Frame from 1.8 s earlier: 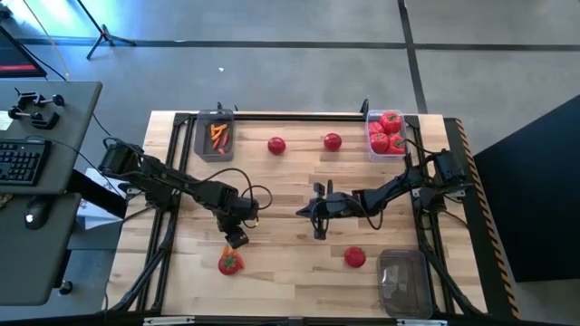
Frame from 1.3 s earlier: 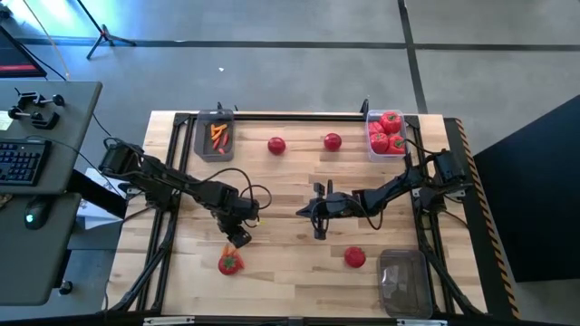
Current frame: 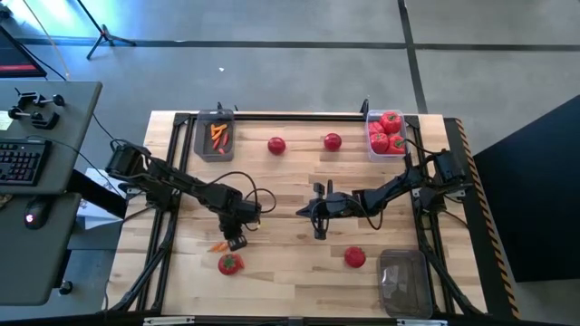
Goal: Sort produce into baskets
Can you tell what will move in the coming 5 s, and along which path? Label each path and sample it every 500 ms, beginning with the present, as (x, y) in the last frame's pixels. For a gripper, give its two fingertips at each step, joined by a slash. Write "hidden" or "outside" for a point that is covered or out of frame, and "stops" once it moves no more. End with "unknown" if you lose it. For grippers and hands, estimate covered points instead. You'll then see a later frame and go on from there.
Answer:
robot's left gripper: (234, 239)/(234, 239) (225, 238)/(225, 238) (220, 239)/(220, 242) (220, 229)/(219, 239) (223, 235)/(223, 237) (230, 229)/(230, 229) (230, 236)/(230, 244) (228, 236)/(229, 242) (232, 219)/(232, 219) (226, 152)/(226, 152) (208, 136)/(208, 136)

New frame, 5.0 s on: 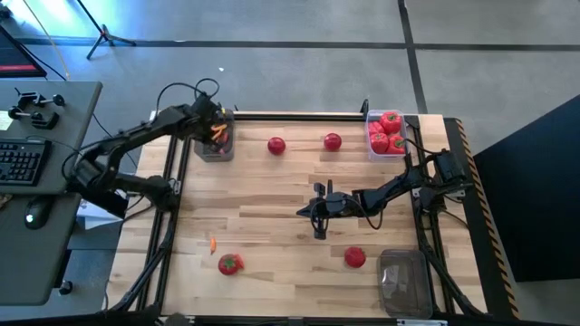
robot's left gripper: (208, 136)/(208, 136) (211, 137)/(212, 138) (210, 136)/(216, 140) (222, 162)/(223, 165) (215, 204)/(215, 204) (208, 229)/(207, 230) (211, 240)/(206, 246) (212, 240)/(209, 244) (210, 241)/(210, 241) (213, 211)/(213, 211) (220, 176)/(220, 176)

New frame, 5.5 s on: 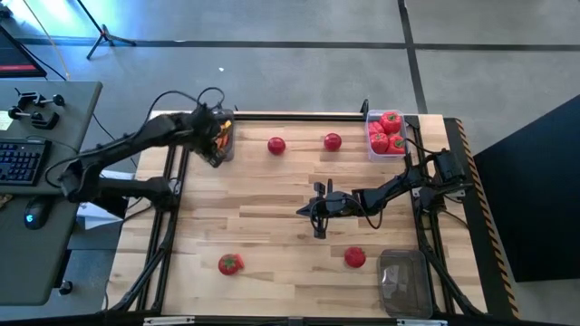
red tomato with green stem: (228, 264) (228, 264) (228, 264) (228, 264) (228, 264) (228, 264) (228, 264) (215, 266) hidden hidden (220, 262)
robot's left gripper: (215, 148)/(215, 148) (217, 137)/(217, 137) (218, 139)/(220, 141) (223, 139)/(225, 144) (237, 173)/(237, 175) (237, 228)/(237, 228) (247, 249)/(243, 255) (252, 256)/(247, 264) (245, 260)/(240, 266) (244, 258)/(240, 263) (242, 251)/(239, 256)

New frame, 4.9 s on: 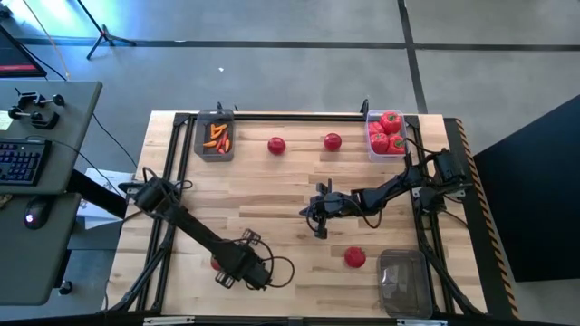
robot's left gripper: (243, 254)/(240, 259) (238, 239)/(236, 249) (234, 238)/(232, 248) (230, 239)/(229, 249) (228, 241)/(227, 246) (237, 224)/(237, 224) (231, 164)/(231, 164) (219, 127)/(219, 127) (230, 130)/(230, 130) (229, 123)/(232, 127) (236, 123)/(240, 127)
robot's right gripper: (300, 213)/(300, 213) (300, 213)/(300, 213) (300, 213)/(300, 213) (302, 214)/(302, 214) (302, 214)/(302, 214) (302, 214)/(302, 214) (301, 210)/(301, 210) (300, 205)/(300, 205) (300, 204)/(300, 204) (300, 203)/(301, 202) (298, 194)/(301, 186)

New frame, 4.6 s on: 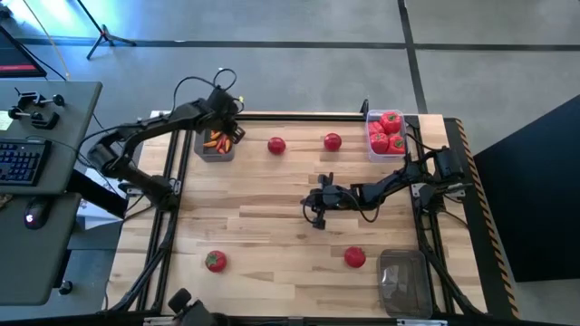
dark red apple: (276, 146) (276, 146) (276, 146) (276, 146) (276, 146) (278, 146) (277, 149) hidden hidden (277, 162) (274, 183)
robot's left gripper: (230, 122)/(234, 126) (240, 125)/(243, 129) (247, 143)/(248, 147) (248, 151)/(249, 155) (248, 151)/(249, 155) (248, 151)/(249, 155) (248, 151)/(249, 155) (245, 150)/(247, 154) stops
robot's right gripper: (300, 203)/(301, 202) (295, 190)/(299, 180) (280, 176)/(286, 159) (271, 151)/(280, 136) (272, 150)/(280, 136) (280, 154)/(287, 140) (281, 158)/(287, 146) (275, 150)/(277, 147) (275, 139)/(276, 138) (279, 148)/(279, 148) (286, 169)/(286, 169)

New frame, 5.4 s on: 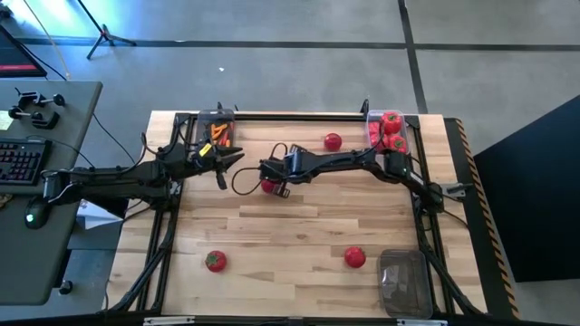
dark red apple: (269, 185) hidden hidden hidden hidden (276, 181) hidden hidden (394, 246) (403, 259) (402, 260)
robot's right gripper: (286, 169)/(286, 169) (277, 174)/(277, 174) (270, 188)/(270, 187) (266, 188)/(272, 169) (270, 191)/(274, 171) (273, 189)/(275, 177) (285, 188)/(288, 174) (326, 210)/(331, 196) (368, 235)/(378, 223) (399, 268)/(413, 261) (401, 265)/(414, 258)

